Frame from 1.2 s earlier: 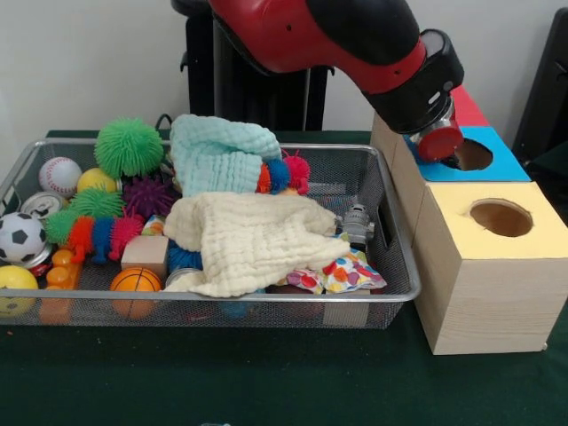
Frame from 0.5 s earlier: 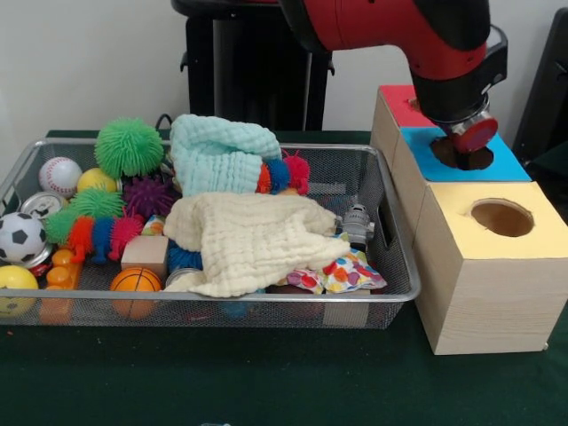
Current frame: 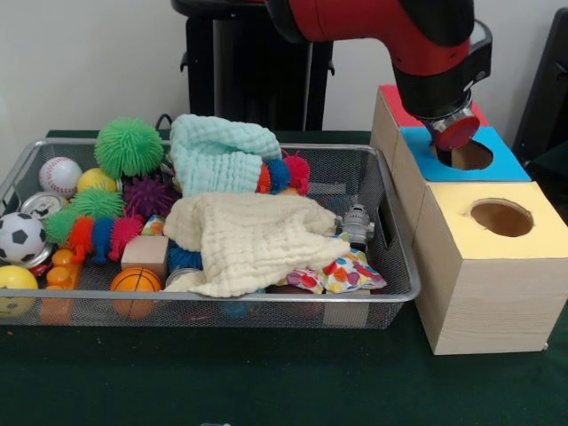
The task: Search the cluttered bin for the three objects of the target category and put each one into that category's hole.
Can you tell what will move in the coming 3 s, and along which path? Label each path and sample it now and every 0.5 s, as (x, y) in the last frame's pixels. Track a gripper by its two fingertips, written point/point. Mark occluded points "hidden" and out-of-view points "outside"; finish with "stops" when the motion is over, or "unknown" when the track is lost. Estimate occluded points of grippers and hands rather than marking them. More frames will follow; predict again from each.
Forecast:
gripper: (441, 162)/(441, 162) (437, 146)/(437, 146) (422, 112)/(422, 112) (341, 120)/(341, 120) (312, 128)/(312, 128) (292, 144)/(292, 144) (287, 150)/(287, 150)

